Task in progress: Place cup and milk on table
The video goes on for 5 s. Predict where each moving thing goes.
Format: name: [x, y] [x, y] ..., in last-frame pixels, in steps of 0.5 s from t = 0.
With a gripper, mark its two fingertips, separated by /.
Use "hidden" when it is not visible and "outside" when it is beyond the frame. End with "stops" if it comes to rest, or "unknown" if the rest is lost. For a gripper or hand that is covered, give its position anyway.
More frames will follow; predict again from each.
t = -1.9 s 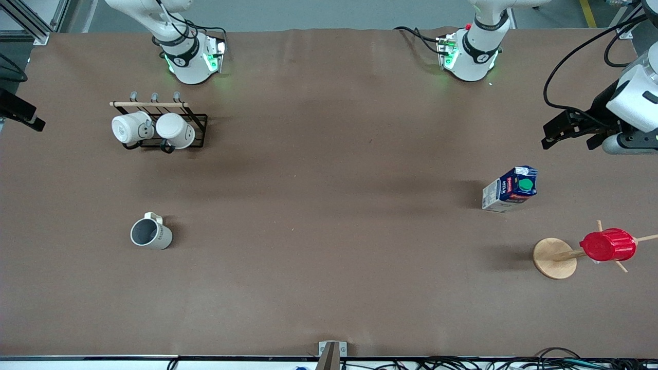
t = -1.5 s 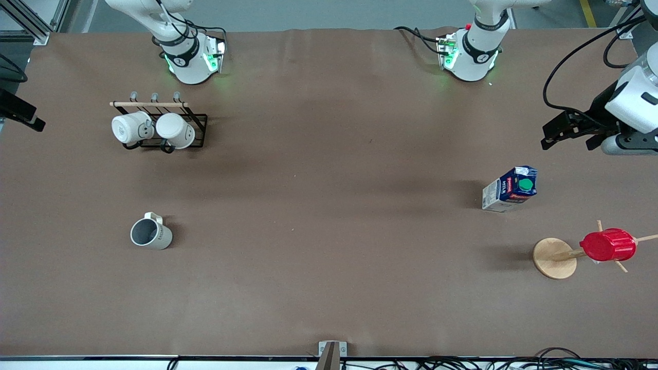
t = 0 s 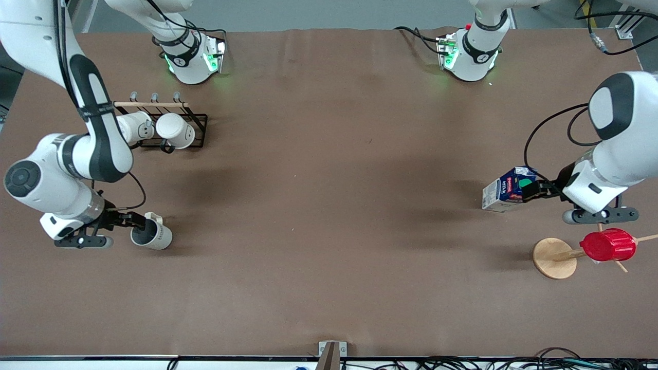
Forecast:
grey mug: [151, 232] [151, 232] [151, 232] [168, 230] [234, 214] [300, 197] [326, 193] [332, 194] stops
blue and white milk carton: [509, 189] [509, 189] [509, 189] [509, 189] [509, 189] [509, 189] [510, 191] [515, 197] [493, 206] [445, 210] [399, 204]
robot's left gripper: [525, 200]/[559, 198] [514, 195]/[546, 194] [511, 192]/[542, 191] [507, 192]/[538, 190] [512, 189]/[542, 187] [514, 187]/[531, 186] [515, 187]/[529, 187] [521, 192]/[535, 191] [508, 200]/[523, 200] [449, 207]/[464, 208] [394, 197]/[408, 197]
robot's right gripper: [113, 228]/[142, 227] [125, 234]/[148, 233] [137, 236]/[138, 236] [151, 232]/[152, 232] [232, 212]/[234, 212] [290, 195]/[292, 195] [314, 193]/[316, 193] [322, 193]/[325, 193] [304, 197]/[327, 202] [189, 201]/[221, 215] [63, 173]/[102, 185]

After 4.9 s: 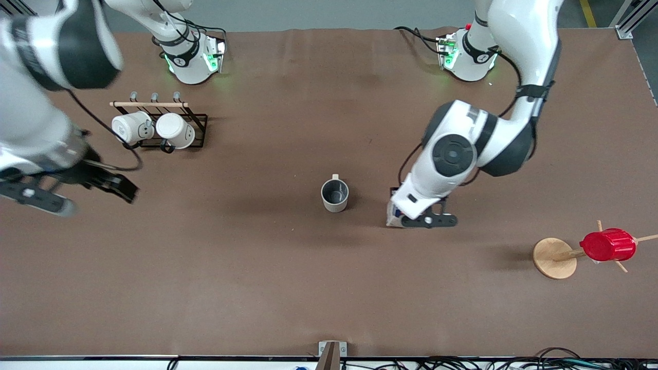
blue and white milk carton: [404, 207] [380, 195] [365, 189] stops
robot's left gripper: [403, 200]/[417, 200] [378, 189]/[391, 189] [361, 180]/[375, 180] [362, 180]/[376, 180] [361, 185]/[375, 185] [359, 185]/[378, 185] [361, 184]/[394, 183] [416, 181]/[453, 179] [485, 158]/[525, 155] [514, 145]/[556, 143] [530, 149]/[570, 149]
robot's right gripper: [86, 183]/[124, 196] [11, 136]/[53, 144] stops

